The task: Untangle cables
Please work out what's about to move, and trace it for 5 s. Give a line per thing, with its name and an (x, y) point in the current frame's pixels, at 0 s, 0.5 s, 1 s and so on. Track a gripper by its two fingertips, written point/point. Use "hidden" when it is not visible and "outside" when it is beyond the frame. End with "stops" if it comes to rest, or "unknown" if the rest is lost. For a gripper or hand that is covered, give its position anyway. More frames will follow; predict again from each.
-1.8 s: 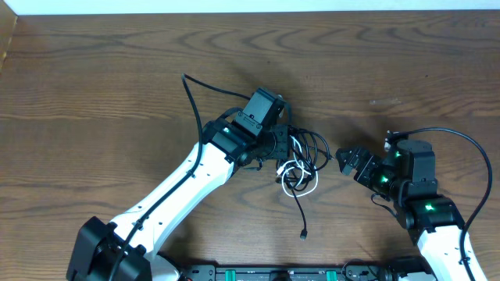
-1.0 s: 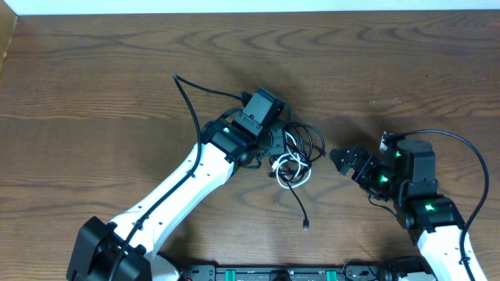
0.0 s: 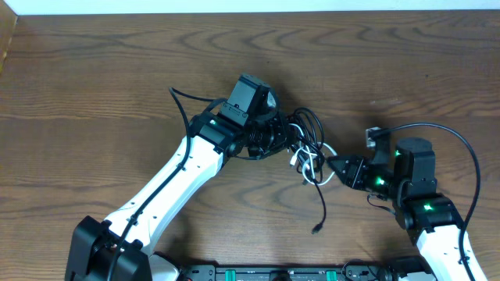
black cable: (307, 151) (297, 146) (287, 141) (294, 145) (301, 149) (305, 155) (310, 160) (329, 155) (345, 152) (338, 156) (317, 140)
white cable: (310, 158) (300, 153) (290, 149) (298, 151) (307, 157) (307, 167) (314, 168) (329, 160) (337, 153) (330, 156) (314, 141)
robot's left gripper: (295, 141)/(297, 140) (297, 145)/(299, 144) (257, 135)/(260, 133) (267, 140)/(269, 139) (276, 149)/(278, 148) (286, 156)/(288, 156) (303, 158)/(305, 158) (259, 142)/(295, 145) (297, 153)/(327, 169) (305, 156)/(307, 157) (300, 140)/(302, 141)
robot's right gripper: (331, 159)/(337, 160) (365, 150)/(375, 155) (315, 166)/(325, 164) (298, 165)/(304, 162) (310, 146)/(315, 148) (310, 145)/(324, 151) (319, 152)/(329, 157) (335, 154)/(336, 154) (346, 150)/(346, 151) (337, 155)/(337, 156) (337, 147)/(347, 157)

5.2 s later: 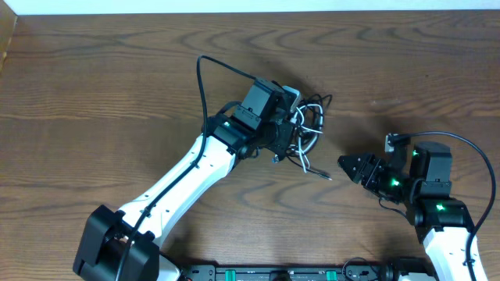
black cable: (307, 131) (320, 147) (323, 155) (323, 155) (321, 160) (318, 163) (321, 159) (323, 158) (322, 157) (321, 154) (319, 154)
white cable: (306, 133) (317, 148) (320, 156) (321, 156) (324, 163) (323, 168) (323, 162) (323, 160) (322, 159) stops
robot's left gripper: (287, 130)/(289, 131) (299, 141)/(300, 143) (308, 150)/(309, 151) (308, 150)/(310, 152) (319, 162)/(320, 164) (324, 164)/(325, 165) (317, 155)/(319, 157) (317, 153)/(319, 154) (317, 153)/(319, 154) (313, 149)/(315, 151) (313, 149)/(314, 151)
robot's right gripper: (340, 159)/(353, 168) (342, 145)/(347, 149) (344, 136)/(345, 142) (344, 133)/(345, 139) (345, 133)/(345, 138) (344, 138)/(344, 143) (350, 138)/(354, 144) (349, 153)/(350, 158) (338, 136)/(338, 140) (339, 142)/(339, 147) (336, 136)/(336, 143)

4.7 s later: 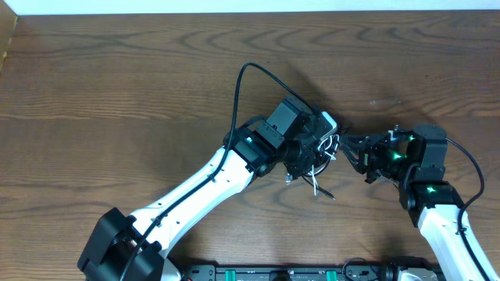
black cable: (320, 154) (318, 155) (316, 156) (314, 153) (309, 146) (309, 145) (316, 151) (321, 155) (320, 157) (319, 160) (321, 165)
white cable: (321, 157) (319, 159) (316, 161) (315, 160) (313, 156) (315, 157) (322, 160) (329, 162) (330, 162) (332, 164) (334, 173)
robot's left gripper: (313, 149)/(314, 151) (314, 150)/(315, 152) (317, 153)/(319, 155) (323, 157)/(324, 159) (295, 142)/(296, 143) (310, 146)/(312, 147) (322, 156)/(323, 157) (320, 154)/(321, 156) (322, 156)/(324, 158) (340, 167)/(341, 168) (342, 161)/(343, 163)
robot's right gripper: (342, 137)/(341, 144) (337, 134)/(337, 141) (327, 130)/(327, 136) (329, 128)/(329, 128) (386, 128)/(386, 128) (343, 144)/(345, 150) (339, 141)/(340, 145) (342, 139)/(343, 144) (338, 138)/(339, 144) (343, 137)/(343, 137) (351, 147)/(351, 147)

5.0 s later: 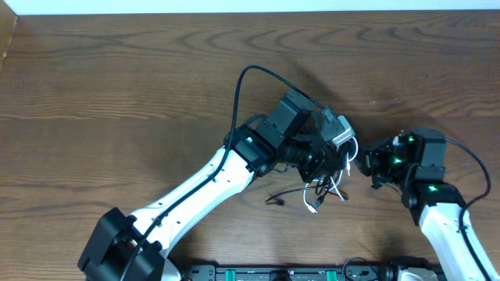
black cable: (322, 165) (315, 162) (308, 159) (303, 157) (308, 160) (310, 164) (307, 165) (305, 160) (304, 158) (302, 158) (311, 156)
white cable: (334, 173) (328, 165) (321, 158) (316, 153) (319, 161) (323, 167) (326, 165) (320, 158) (318, 154) (318, 152) (326, 153)
robot's left gripper: (342, 162)/(343, 164) (329, 145)/(330, 147) (326, 174)/(327, 175) (309, 151)/(310, 152) (315, 157)/(316, 158) (313, 157)/(313, 159) (308, 153)/(309, 155) (306, 148)/(307, 149) (300, 148)/(301, 149) (302, 148)/(303, 149) (306, 151)/(307, 152)
robot's right gripper: (350, 148)/(350, 148) (392, 139)/(392, 139) (380, 156)/(380, 158) (351, 166)/(354, 174) (328, 154)/(332, 155) (327, 148)/(327, 148) (351, 160)/(351, 160) (319, 144)/(320, 144) (343, 144)/(348, 150) (338, 164)/(345, 167) (331, 170)/(336, 170)

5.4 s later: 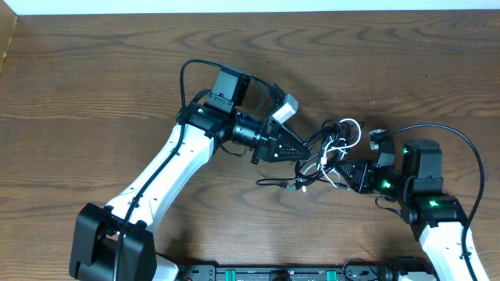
black cable: (319, 155) (330, 151) (302, 139) (293, 143) (308, 154) (312, 158) (312, 158) (324, 147) (313, 155) (301, 164) (299, 165)
white cable: (333, 153) (353, 159) (316, 145) (299, 144) (312, 159) (316, 163) (317, 163) (361, 139) (343, 145) (325, 151) (320, 152)
robot's left gripper: (310, 153)/(310, 155) (310, 154)/(310, 156) (270, 119)/(270, 120) (283, 130)/(283, 131) (301, 147)/(301, 149) (306, 152)/(305, 154) (307, 153)/(307, 155) (268, 156)/(269, 157) (257, 142)/(279, 159) (275, 129)/(300, 148) (273, 122)/(302, 140)
robot's right gripper: (337, 164)/(341, 165) (384, 177)/(384, 177) (407, 181)/(408, 182) (359, 143)/(370, 149) (334, 142)/(343, 142) (337, 134)/(345, 135) (330, 141)/(330, 141) (386, 110)/(386, 110) (414, 110)/(414, 110) (407, 114)/(407, 114) (392, 122)/(392, 123)

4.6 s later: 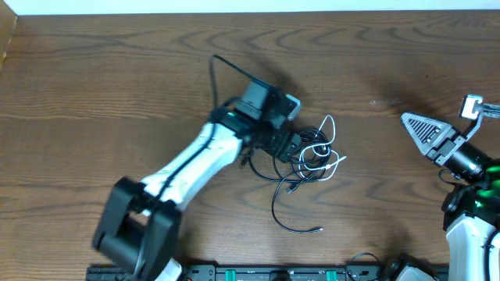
black cable: (299, 165) (299, 165) (296, 165) (297, 170) (298, 177) (290, 169) (278, 159) (278, 144) (291, 127) (292, 127) (288, 124)
white cable: (321, 152) (319, 152) (314, 151) (317, 158) (319, 166) (308, 160) (295, 152) (293, 139) (307, 124) (307, 122) (302, 118)
robot's left gripper: (272, 130)/(300, 149) (272, 123)/(301, 141) (284, 135)/(286, 136) (289, 141)/(291, 142) (292, 149)/(293, 150) (295, 152)/(297, 153) (277, 147)/(279, 148) (248, 110)/(250, 111) (268, 102)/(270, 103) (267, 105)/(270, 106) (255, 101)/(257, 101)
robot's right gripper: (403, 116)/(403, 115) (387, 124)/(387, 125) (340, 134)/(351, 138) (328, 136)/(345, 139) (324, 139)/(340, 142) (323, 144)/(323, 144) (409, 104)/(409, 104) (456, 110)/(456, 110) (389, 121)/(390, 123) (326, 135)/(331, 134) (319, 144)/(322, 142)

